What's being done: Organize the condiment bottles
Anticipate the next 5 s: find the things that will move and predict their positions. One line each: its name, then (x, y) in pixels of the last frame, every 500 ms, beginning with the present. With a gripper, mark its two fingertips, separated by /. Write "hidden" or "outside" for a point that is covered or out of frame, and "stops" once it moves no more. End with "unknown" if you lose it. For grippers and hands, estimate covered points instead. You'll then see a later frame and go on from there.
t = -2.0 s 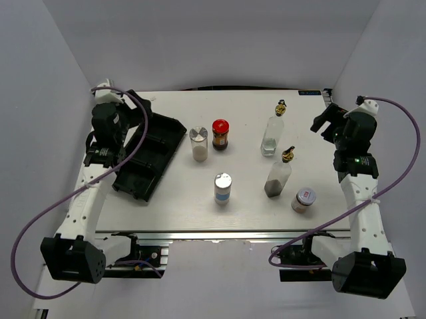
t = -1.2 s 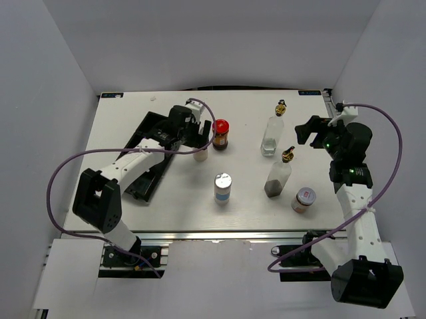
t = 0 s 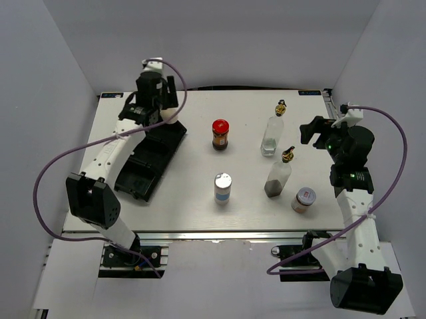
silver-lidded shaker with beige powder: (166, 106) (154, 114) (152, 120) (152, 123) (152, 123) (152, 123) (152, 123) hidden hidden hidden (152, 123)
silver-lidded shaker with blue label: (222, 188) (222, 188) (222, 188) (222, 188) (222, 188) (222, 188) hidden hidden hidden (166, 123) (166, 127)
robot's left gripper: (154, 98)/(173, 96) (142, 106)/(159, 103) (140, 118)/(159, 115) (134, 112)/(155, 107) (188, 130)/(210, 131) (217, 173)/(237, 183) (215, 183)/(228, 190) (201, 142)/(217, 145) (162, 114)/(176, 112) (160, 120)/(174, 117) (158, 125)/(178, 120)
robot's right gripper: (302, 125)/(324, 127) (307, 124)/(330, 127) (306, 125)/(328, 129) (306, 126)/(329, 129) (309, 127)/(332, 131) (309, 127)/(332, 132) (310, 127)/(333, 131) (311, 126)/(334, 131) (314, 126)/(337, 133) (313, 128)/(335, 135) (312, 129)/(334, 137)

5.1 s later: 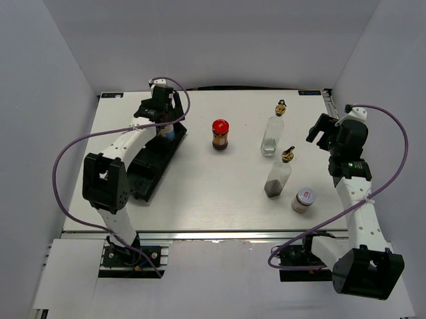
red-lidded sauce jar: (220, 134) (220, 134) (220, 134) (219, 134) (198, 119) (154, 93) (134, 137) (136, 136) (136, 144) stops
robot's left gripper: (158, 120)/(178, 115) (178, 94)/(201, 93) (212, 117)/(231, 122) (213, 124)/(228, 130) (207, 110)/(223, 115) (120, 86)/(141, 79) (119, 131)/(137, 124) (126, 130)/(142, 122) (125, 137)/(141, 130) (122, 138)/(141, 129) (119, 127)/(139, 116)
robot's right gripper: (312, 129)/(334, 136) (312, 128)/(334, 135) (312, 128)/(334, 134) (312, 128)/(334, 134) (310, 128)/(332, 134) (311, 127)/(333, 133) (311, 127)/(333, 133) (308, 128)/(331, 132) (296, 127)/(317, 124) (291, 125)/(311, 121) (279, 124)/(298, 117)

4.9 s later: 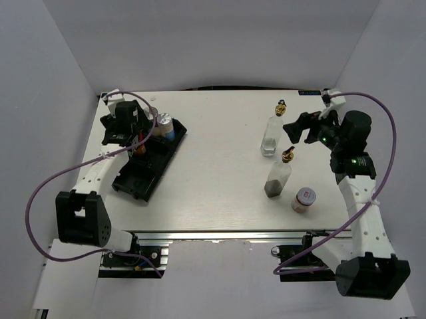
gold-spouted glass bottle with clear liquid: (273, 132) (273, 132) (271, 132) (267, 134) (235, 138) (227, 150) (225, 148) (210, 137) (158, 141) (126, 155) (121, 159)
robot's left gripper: (120, 129)/(140, 119) (111, 122)/(133, 111) (130, 122)/(152, 118) (187, 129)/(203, 138) (226, 134)/(235, 150) (232, 137)/(237, 151) (229, 134)/(237, 146) (212, 126)/(226, 133) (143, 134)/(162, 129) (109, 153)/(126, 143) (105, 155)/(120, 144)
robot's right gripper: (284, 125)/(303, 119) (272, 116)/(291, 109) (270, 112)/(277, 109) (260, 113)/(267, 109) (226, 124)/(231, 119) (217, 131)/(221, 125) (218, 128)/(230, 115) (232, 113)/(249, 98) (260, 126)/(280, 120) (271, 122)/(291, 119) (273, 123)/(293, 120)

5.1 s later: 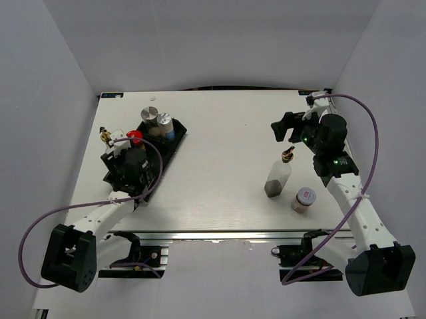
gold-spouted glass bottle with dark contents: (279, 175) (279, 175) (279, 175) (280, 175) (282, 175) (284, 175) (284, 175) (283, 175) (270, 175) (247, 174) (236, 174)
robot's left gripper: (105, 157)/(120, 146) (102, 159)/(116, 147) (101, 161)/(118, 145) (100, 152)/(119, 135) (98, 144)/(117, 125) (103, 120)/(125, 105) (150, 109)/(173, 103) (177, 127)/(198, 126) (214, 139)/(228, 152) (240, 163)/(246, 183) (244, 167)/(246, 183)
robot's right gripper: (273, 123)/(293, 120) (272, 123)/(293, 119) (271, 124)/(291, 120) (267, 131)/(285, 125) (272, 125)/(292, 118) (285, 116)/(309, 113) (282, 146)/(304, 144) (276, 153)/(294, 151) (273, 154)/(282, 152) (235, 154)/(241, 149) (230, 155)/(235, 149)

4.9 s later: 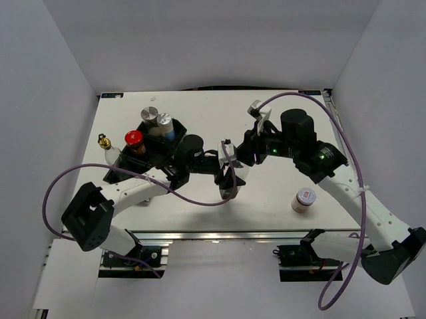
gold-spouted glass bottle with dark contents: (236, 174) (228, 169) (198, 158) (150, 164) (137, 168) (135, 170) (135, 171) (135, 170) hidden hidden (136, 167)
robot's left gripper: (244, 167)/(246, 183) (237, 159)/(242, 174) (192, 144)/(207, 150) (137, 155)/(154, 149) (115, 165)/(129, 154) (118, 166)/(131, 155) (118, 171)/(134, 155) (120, 163)/(138, 147) (119, 161)/(138, 145) (112, 154)/(132, 137) (115, 130)/(137, 116)
robot's right gripper: (230, 155)/(235, 149) (234, 148)/(251, 134) (244, 139)/(264, 128) (253, 144)/(274, 138) (259, 142)/(281, 138) (260, 144)/(281, 140) (263, 145)/(285, 142) (269, 149)/(291, 149) (289, 161)/(312, 168) (301, 177)/(322, 188) (296, 191)/(313, 200)

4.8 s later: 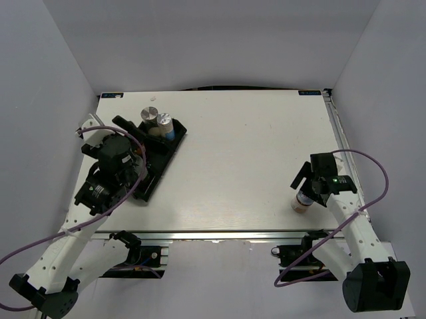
small white-lidded spice jar: (304, 200) (300, 199) (271, 185) (249, 185) (247, 181) (247, 178) (240, 165) (202, 147) (175, 143) (155, 141) (151, 144)
robot's left gripper: (110, 139)/(131, 122) (151, 110)/(176, 109) (232, 159)/(239, 180) (251, 173)/(249, 196) (253, 181)/(252, 197) (255, 178)/(255, 194) (246, 165)/(254, 177) (192, 142)/(209, 140) (156, 142)/(170, 133) (146, 148)/(158, 139) (143, 152)/(154, 142)
robot's right gripper: (296, 188)/(316, 199) (294, 191)/(310, 198) (263, 180)/(278, 179) (243, 184)/(254, 177) (240, 180)/(250, 171) (241, 175)/(256, 165) (262, 144)/(285, 140) (274, 144)/(298, 146) (276, 145)/(299, 147) (272, 146)/(295, 147) (269, 149)/(292, 149)

